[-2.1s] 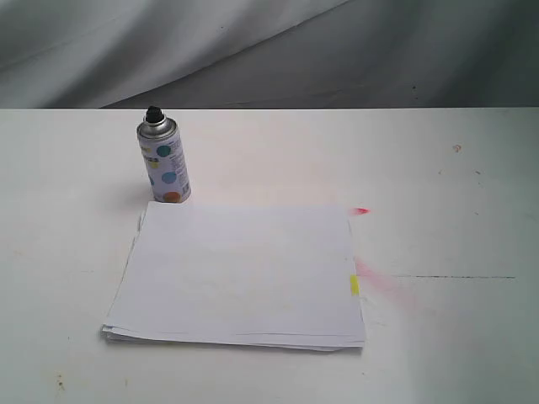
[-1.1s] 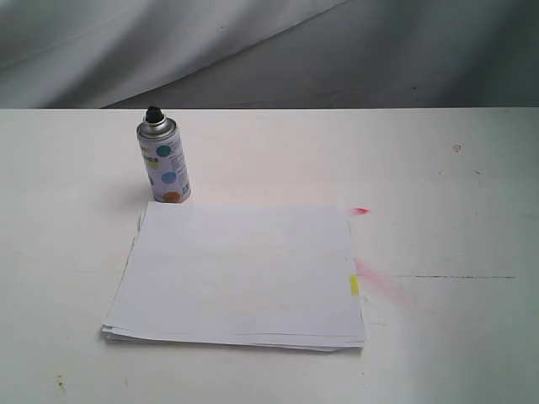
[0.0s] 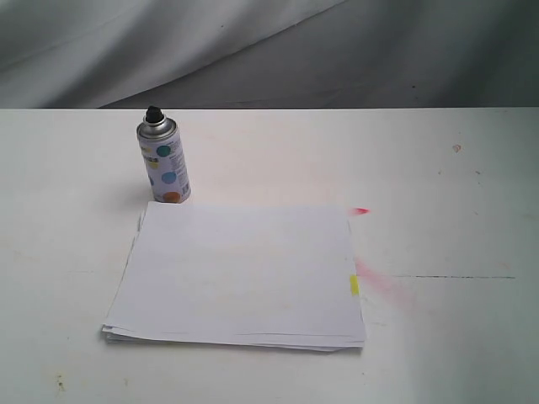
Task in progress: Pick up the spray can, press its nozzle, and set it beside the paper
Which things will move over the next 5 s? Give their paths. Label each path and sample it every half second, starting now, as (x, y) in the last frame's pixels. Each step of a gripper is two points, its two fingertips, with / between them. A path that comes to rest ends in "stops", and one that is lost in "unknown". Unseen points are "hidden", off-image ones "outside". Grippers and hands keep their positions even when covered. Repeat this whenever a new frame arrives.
spray can with colored dots: (165, 158) (165, 158) (165, 158) (165, 158) (165, 158) (165, 158) (165, 158) (165, 158) (165, 158) (165, 158) (156, 144)
robot's left gripper: outside (37, 91)/(37, 91) (114, 167)/(114, 167) (155, 182)/(155, 182) (129, 175)/(185, 183) (114, 181)/(181, 186) (134, 169)/(198, 178) (142, 156)/(202, 161) (140, 155)/(200, 161) (151, 154)/(189, 159) (144, 127)/(185, 138)

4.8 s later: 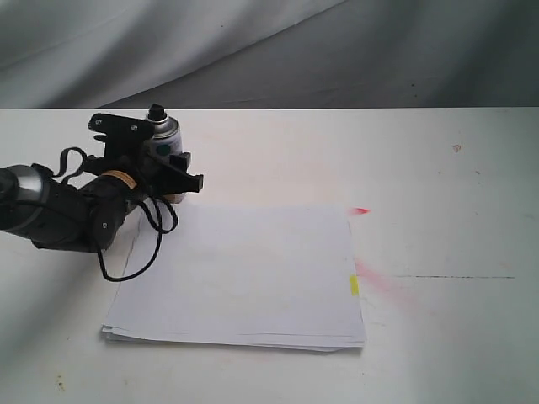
spray can with colored dots: (166, 157) (141, 124) (120, 139) (120, 175) (127, 207) (141, 209) (154, 205) stops
robot's left gripper: (150, 152)/(189, 159) (130, 105)/(172, 127) (112, 121)/(149, 160) (113, 144)/(142, 193) (127, 186)/(146, 237) (131, 185)/(147, 236) (160, 180)/(167, 233) (161, 184)/(168, 236) stops

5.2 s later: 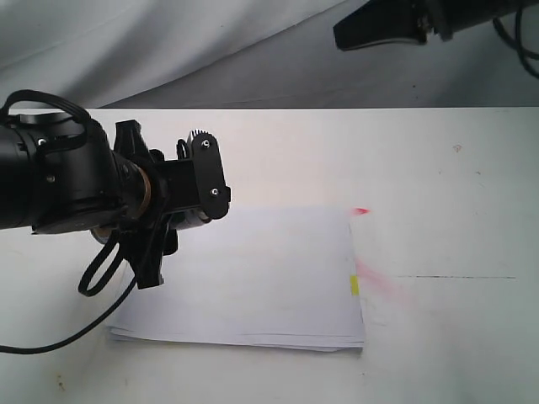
spray can with colored dots: (154, 207) (154, 207) (154, 207) (153, 208) (152, 210) (152, 210) (148, 212) (141, 216) (141, 216) (141, 216) (135, 220)
robot's left gripper: (158, 186)/(165, 238) (157, 187)/(166, 240) (157, 188)/(166, 240) (154, 189)/(164, 241) (153, 192)/(164, 244) (153, 192)/(164, 244) (153, 193)/(164, 245) (143, 200)/(155, 252) (143, 200)/(155, 252) (143, 200)/(155, 252) (137, 204)/(149, 255)
robot's right gripper: (336, 38)/(336, 38) (293, 140)/(293, 140) (252, 186)/(252, 186) (241, 177)/(241, 177) (240, 196)/(240, 196) (235, 188)/(235, 188) (235, 188)/(235, 188) (211, 200)/(211, 200) (211, 197)/(211, 197) (211, 196)/(211, 196) (203, 201)/(203, 201)

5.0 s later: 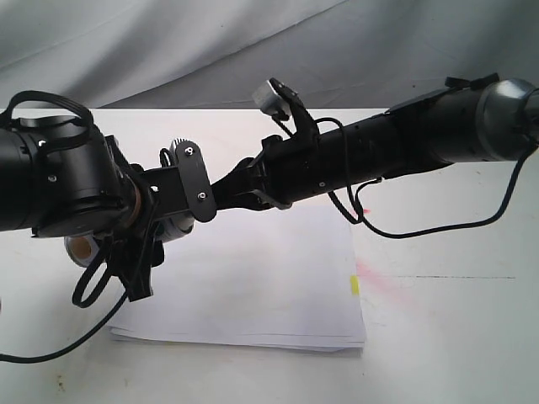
spray can with colored dots: (135, 220) (142, 216) (149, 213) (150, 212) (147, 189) (106, 125) (83, 90) (72, 121) (111, 130) (127, 148) (128, 153)
robot's left gripper: (137, 204)/(149, 255) (137, 202)/(148, 253) (149, 198)/(162, 249) (150, 197)/(163, 248) (137, 171)/(173, 210) (89, 123)/(140, 133) (66, 92)/(115, 92) (60, 119)/(106, 120) (100, 129)/(140, 133) (117, 148)/(154, 152) (117, 149)/(154, 153)
robot's right gripper: (203, 201)/(203, 201) (204, 200)/(204, 200) (245, 189)/(245, 189) (250, 181)/(250, 181) stops

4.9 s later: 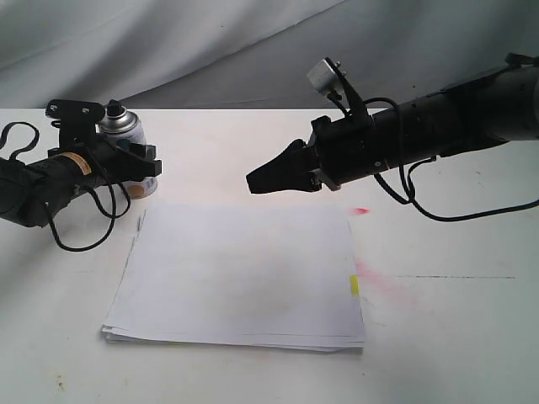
robot's left gripper: (117, 149)/(154, 153) (117, 150)/(154, 152) (112, 138)/(153, 140) (38, 57)/(92, 58) outside outside outside outside outside outside outside
robot's right gripper: (250, 184)/(250, 184) (250, 183)/(250, 183) (249, 184)/(249, 184) (251, 118)/(251, 118) (332, 43)/(332, 43) outside (524, 222)/(524, 222) (509, 279)/(509, 279) (509, 287)/(509, 287) stops

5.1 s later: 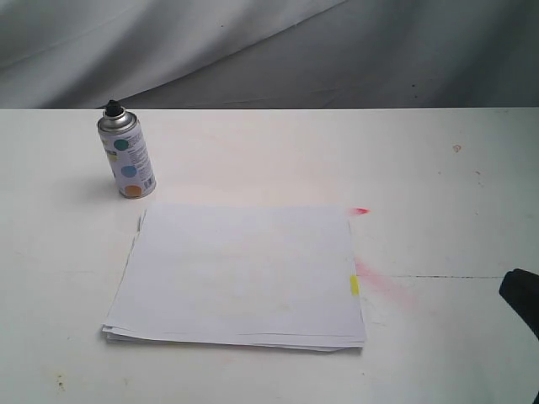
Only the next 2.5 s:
robot's right gripper: (510, 285)/(510, 285) outside outside outside outside outside

